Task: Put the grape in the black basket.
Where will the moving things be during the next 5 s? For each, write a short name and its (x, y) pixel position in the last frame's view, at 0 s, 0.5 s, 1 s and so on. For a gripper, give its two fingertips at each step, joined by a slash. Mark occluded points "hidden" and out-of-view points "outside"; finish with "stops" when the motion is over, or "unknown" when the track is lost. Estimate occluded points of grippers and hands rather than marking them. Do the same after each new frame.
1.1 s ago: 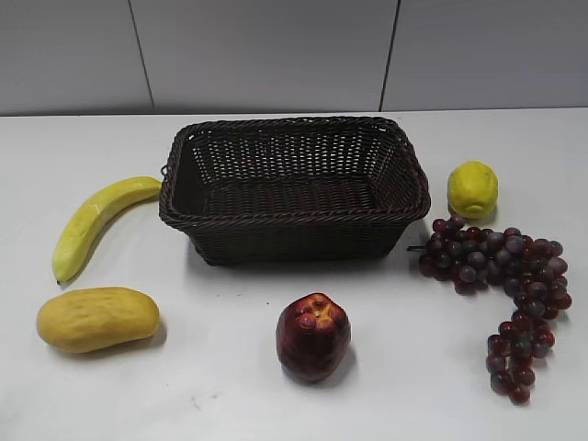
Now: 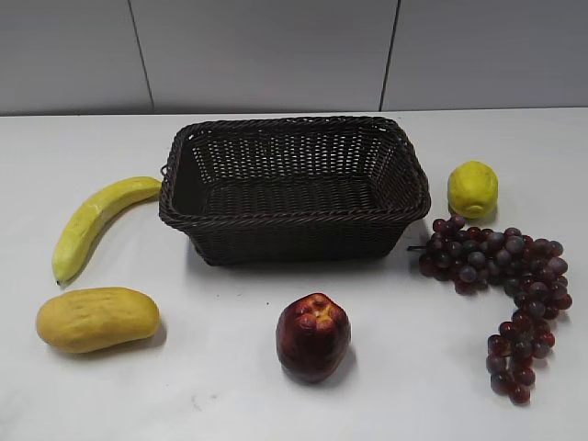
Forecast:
bunch of purple grapes: (508, 287) (508, 287) (508, 287) (516, 279) (525, 271) (543, 104) (421, 55) (301, 117) (292, 152) (288, 185) (288, 186)
robot's right gripper: outside (567, 263)/outside (514, 290)/(568, 286) (503, 298)/(551, 294) (540, 269)/(564, 264) (576, 99)/outside (442, 19)/outside (310, 98)/(315, 77) (290, 170)/(295, 153) (293, 168)/(305, 126) (415, 79)/(455, 68)

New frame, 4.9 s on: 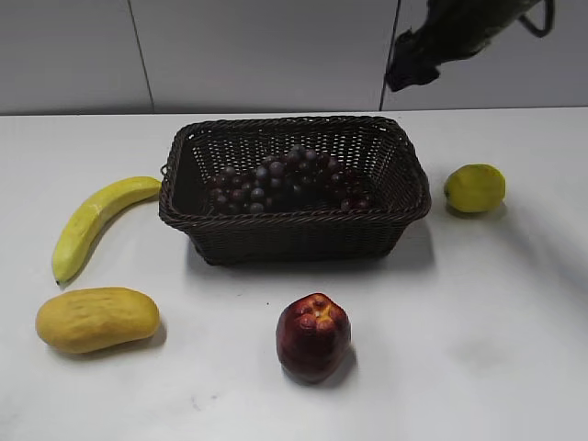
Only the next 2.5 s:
robot's right gripper: (387, 78)/(424, 59) (533, 134)/(585, 134) outside outside outside outside

